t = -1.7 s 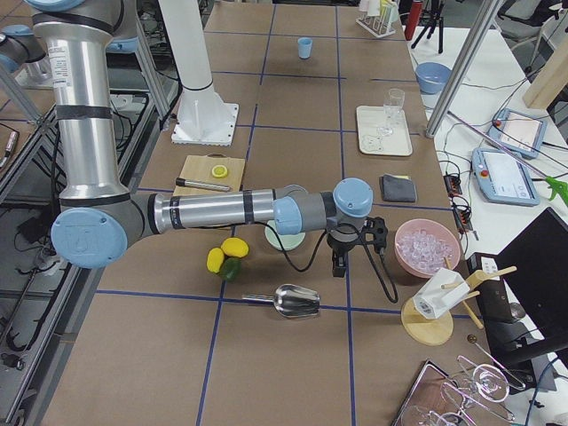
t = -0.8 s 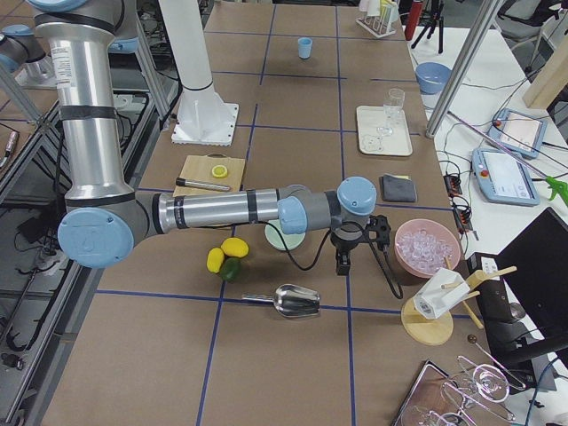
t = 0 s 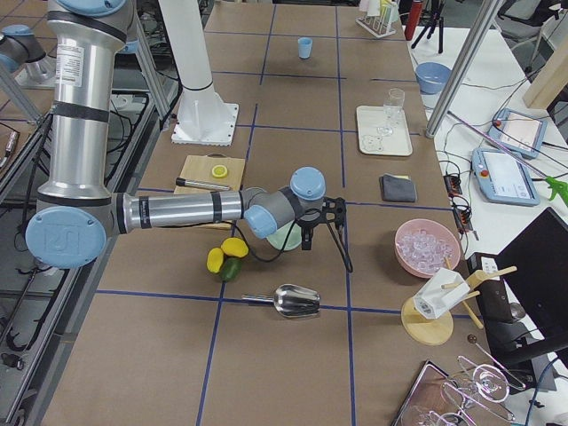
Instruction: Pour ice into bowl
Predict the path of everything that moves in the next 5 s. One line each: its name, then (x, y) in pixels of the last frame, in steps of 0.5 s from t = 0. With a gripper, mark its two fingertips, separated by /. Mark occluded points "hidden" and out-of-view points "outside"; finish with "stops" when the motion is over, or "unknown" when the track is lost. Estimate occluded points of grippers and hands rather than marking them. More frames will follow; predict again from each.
pale green bowl: (285, 235) (286, 235) (286, 235) (287, 231) (291, 205) (298, 164) (305, 124) (308, 104) stops
robot's left gripper: outside outside outside outside outside outside/(328, 1) (339, 4)/(328, 9) (332, 13)/(323, 17) (317, 19)/(311, 24) (310, 29)/(308, 35) (305, 31)/(303, 38)
robot's right gripper: (306, 218)/(305, 244) (290, 228)/(288, 253) (285, 234)/(284, 255) (283, 245)/(283, 247) (292, 219)/(292, 220) (309, 163)/(309, 164) (303, 120)/(302, 121) (302, 111)/(301, 112) (301, 111)/(300, 113) (315, 102)/(309, 115) (321, 106)/(313, 120)

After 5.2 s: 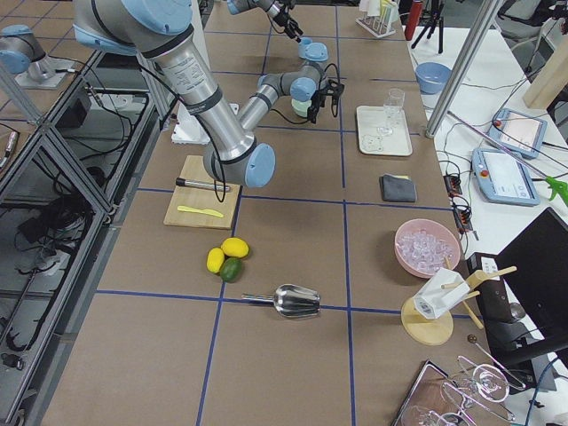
light blue cup: (304, 48) (304, 48) (304, 48) (305, 47) (305, 47) (306, 47) (309, 52) (313, 57) (315, 60) hidden hidden
robot's left gripper: (301, 35)/(299, 42) (298, 40)/(296, 49) (302, 45)/(301, 54) (304, 48)/(303, 56) (305, 47)/(305, 56) (308, 47)/(308, 55) (314, 48)/(314, 55) (322, 56)/(319, 65) (322, 63)/(317, 75) (319, 73)/(312, 85) (320, 74)/(314, 84)
robot's right gripper: (321, 108)/(313, 123) (322, 109)/(315, 124) (325, 107)/(318, 124) (322, 113)/(316, 131) (321, 114)/(316, 132) (322, 115)/(317, 133) (322, 115)/(317, 133) (321, 123)/(315, 142) (323, 135)/(317, 154) (324, 144)/(318, 162) (326, 144)/(320, 163)

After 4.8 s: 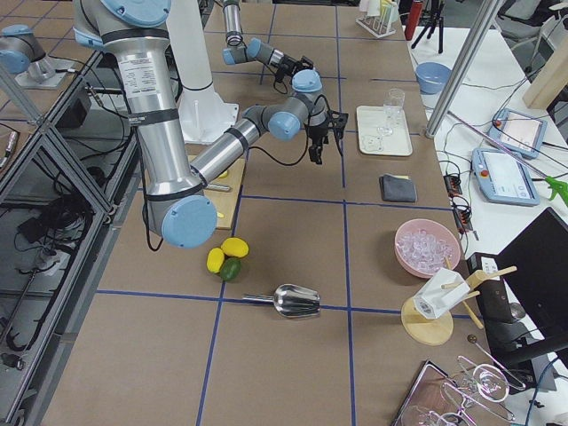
light blue cup: hidden hidden hidden (312, 71) (311, 70) (309, 69) (308, 65) (308, 55) (308, 45) stops
robot's left gripper: (319, 75)/(312, 86) (320, 75)/(316, 82) (320, 73)/(316, 78) (320, 70)/(317, 75) (320, 63)/(317, 72) (319, 67)/(314, 79) (315, 67)/(310, 79) (313, 56)/(311, 65) (310, 45)/(311, 53) stops
robot's right gripper: (326, 144)/(319, 163) (327, 144)/(320, 163) (330, 149)/(323, 168) (332, 149)/(325, 168) (333, 148)/(326, 167) (334, 148)/(327, 167) (334, 146)/(328, 166) (335, 144)/(328, 164) (340, 156)/(334, 176) stops

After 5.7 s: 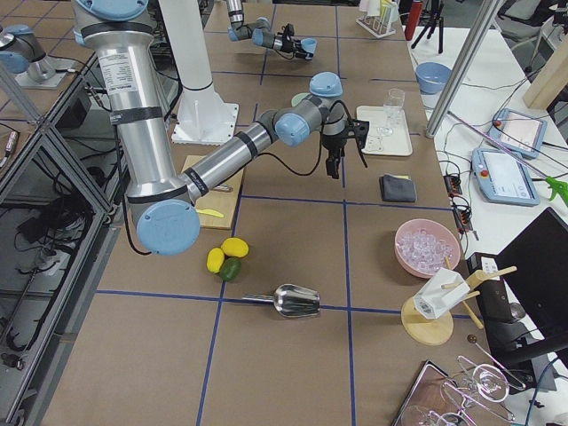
robot's left gripper: (311, 49)/(312, 56) (309, 50)/(310, 58) (305, 46)/(306, 56) (297, 43)/(294, 54) (299, 33)/(291, 44) (308, 19)/(298, 29) (323, 10)/(315, 20) (331, 8)/(324, 17) stops
robot's right gripper: (341, 157)/(336, 178) (341, 155)/(336, 175) (341, 151)/(336, 171) (340, 145)/(334, 165) (338, 143)/(331, 163) (332, 127)/(325, 146) (324, 107)/(316, 124) (319, 97)/(311, 113) (310, 101)/(302, 115) (302, 108)/(295, 121) (301, 115)/(300, 117)

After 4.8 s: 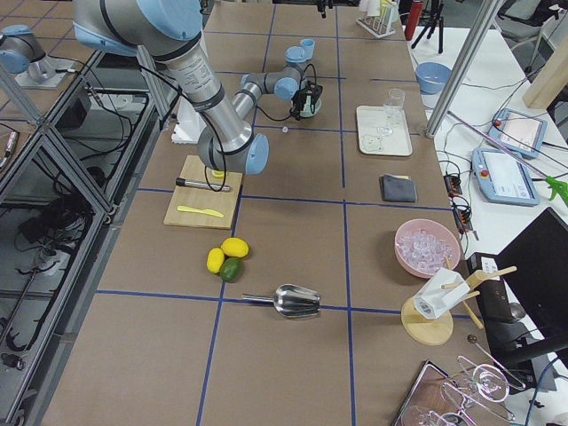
pale green bowl: (307, 106) (308, 128) (310, 150) (311, 171) (310, 186) (309, 200) (308, 210) (307, 212) (306, 215) (304, 217) hidden
robot's right gripper: (301, 113)/(297, 120) (306, 111)/(305, 112) (306, 137)/(305, 138) (304, 193)/(303, 194) (301, 220)/(301, 221) (304, 220)/(303, 221) (302, 221)/(302, 222) (301, 223)/(301, 224) (300, 225)/(299, 226) (298, 224)/(296, 235) (305, 226)/(300, 250)

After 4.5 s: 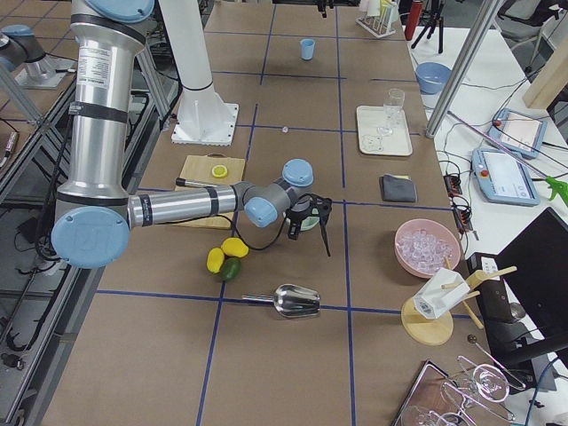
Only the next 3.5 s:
robot's left gripper: (330, 9)/(324, 18) (330, 10)/(323, 19) (323, 10)/(319, 16) outside/(318, 1) outside/(310, 1) outside/(313, 1) stops
robot's right gripper: (299, 224)/(295, 235) (306, 227)/(300, 251) (309, 248)/(306, 276) (311, 250)/(310, 279) (312, 245)/(309, 274) stops

